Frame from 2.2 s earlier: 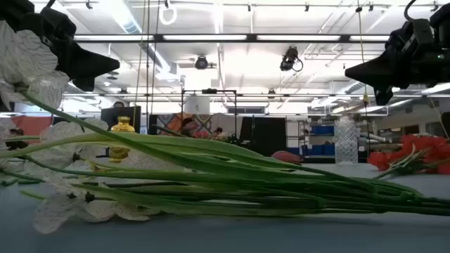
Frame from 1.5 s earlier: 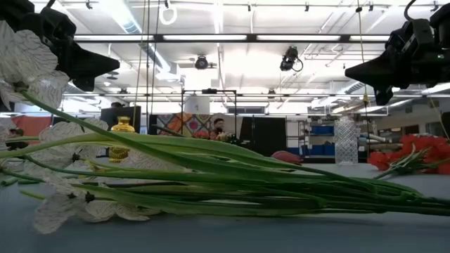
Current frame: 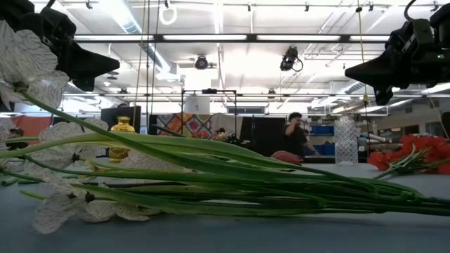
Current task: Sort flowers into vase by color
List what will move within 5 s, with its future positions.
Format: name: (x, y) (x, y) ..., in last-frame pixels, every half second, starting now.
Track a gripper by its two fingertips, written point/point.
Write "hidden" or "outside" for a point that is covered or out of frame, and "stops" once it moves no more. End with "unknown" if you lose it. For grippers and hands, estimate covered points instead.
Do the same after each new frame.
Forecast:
robot's left gripper: (119, 67)/(118, 65) (119, 67)/(118, 65) (119, 67)/(118, 65) (121, 46)/(120, 43) (118, 31)/(117, 28) (134, 64)/(134, 59) (141, 92)/(144, 76) (152, 102)/(162, 88) (168, 117)/(180, 106) (160, 156)/(177, 144) (183, 134)/(199, 118)
robot's right gripper: (346, 74)/(345, 76) (344, 72)/(344, 73) (353, 66)/(354, 68) (335, 73)/(336, 75) (309, 61)/(309, 62) (289, 57)/(290, 63) (302, 89)/(307, 99) (319, 95)/(326, 103) (332, 94)/(341, 100) (332, 107)/(341, 112) (316, 100)/(323, 106)

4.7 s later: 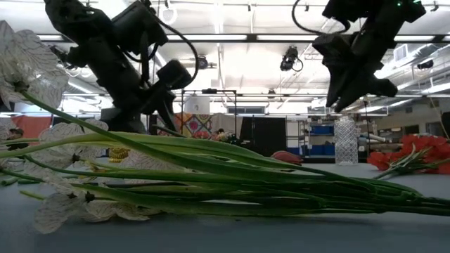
red flower bunch: (413, 156) (413, 156) (413, 156) (413, 156) (409, 155) (381, 141) (332, 90) (310, 49) (310, 29) (318, 33) (330, 52)
robot's left gripper: (165, 153)/(182, 139) (193, 118)/(207, 104) (218, 78)/(227, 65) (214, 80)/(220, 67) (206, 86)/(211, 74) (204, 87)/(209, 75) (210, 82)/(214, 69) (231, 57)/(235, 44) (235, 53)/(241, 41) (237, 47)/(243, 36) (235, 51)/(241, 40)
robot's right gripper: (327, 107)/(335, 112) (334, 113)/(343, 119) (393, 129)/(408, 132) (402, 156)/(422, 156) (393, 172)/(411, 173) (383, 163)/(386, 163) (326, 92)/(327, 93) (319, 51)/(320, 51) (321, 42)/(322, 42) (322, 52)/(322, 52) (332, 73)/(333, 73)

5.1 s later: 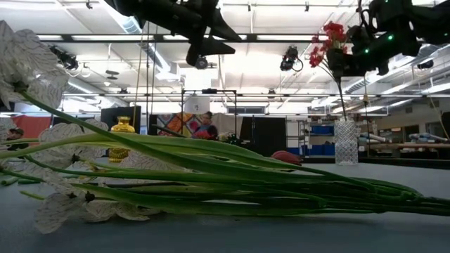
red flower bunch: (332, 56) (335, 71) (338, 86) (340, 89) stops
robot's left gripper: (234, 52)/(241, 41) (229, 56)/(237, 47) (207, 89)/(217, 80) (163, 107)/(176, 99) (163, 81)/(172, 71) (153, 78)/(161, 69) (153, 80)/(162, 71) stops
robot's right gripper: (333, 76)/(333, 76) (333, 92)/(340, 93) (358, 87)/(368, 89) (349, 76)/(358, 83) (277, 63)/(281, 73) (238, 115)/(243, 117) (229, 142)/(231, 140) (237, 154)/(238, 153) (243, 160)/(243, 160) (248, 165)/(248, 165) (226, 106)/(226, 106)

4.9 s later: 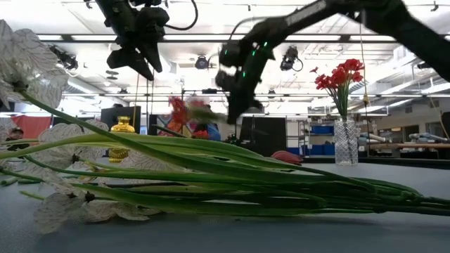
red flower bunch: (200, 115) (218, 30) (232, 11) (238, 3) (240, 7) (251, 9) (293, 17) (316, 30) (327, 45) (334, 57) (335, 63)
robot's left gripper: (152, 81)/(160, 73) (197, 50)/(202, 40) (237, 14)/outside (240, 1)/(240, 0) (239, 10)/(239, 10) (243, 21)/(243, 20) (228, 46)/(228, 36) (228, 47)/(228, 37) (227, 51)/(227, 40) stops
robot's right gripper: (228, 121)/(228, 121) (231, 53)/(231, 53) (240, 16)/(240, 17) (239, 13)/(239, 15) outside/(245, 13) (237, 1)/(237, 4) (294, 29)/(295, 29) (315, 44)/(316, 44) (319, 60)/(320, 60) (328, 78)/(335, 77) (337, 90)/(342, 90)

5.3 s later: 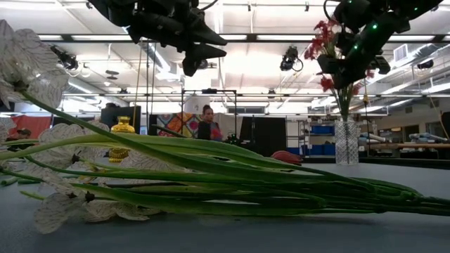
red flower bunch: (335, 65) (336, 72) (337, 79) stops
robot's left gripper: (226, 54)/(227, 44) (226, 55)/(226, 45) (225, 55)/(226, 45) (224, 58)/(225, 49) (223, 61)/(224, 51) (215, 88)/(218, 80) (203, 108)/(210, 100) (175, 116)/(178, 109) (189, 113)/(192, 104) (185, 129)/(186, 121) (188, 153)/(199, 148)
robot's right gripper: (335, 88)/(336, 88) (338, 102)/(339, 102) (338, 113)/(340, 113) (330, 103)/(341, 104) (338, 91)/(350, 96) (311, 81)/(320, 92) (336, 112)/(349, 125) (346, 100)/(364, 115) (398, 132)/(424, 144) outside (375, 103)/(397, 114)

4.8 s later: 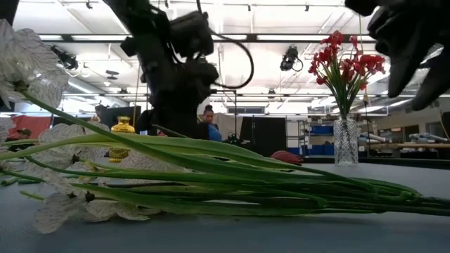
white flower with long stem: hidden hidden hidden (234, 110) (254, 64) (266, 38) (298, 36) (345, 34) (345, 38) (342, 43) (340, 49)
robot's left gripper: (188, 150)/(197, 144) (188, 174)/(201, 170) (201, 172)/(201, 172) (257, 64)/(257, 63) (265, 22)/(265, 22) (264, 21)/(265, 18) (256, 30)/(258, 17) (254, 34)/(257, 22) (252, 41)/(255, 29) (252, 44)/(255, 32) (251, 47)/(254, 36)
robot's right gripper: (393, 99)/(416, 111) (363, 107)/(382, 117) (325, 114)/(339, 123) (284, 65)/(293, 76) (271, 17)/(278, 35) (262, 28)/(263, 30) (305, 22)/(305, 23) (343, 37)/(343, 37) (339, 39)/(339, 39) (338, 37)/(338, 37) (336, 49)/(336, 49)

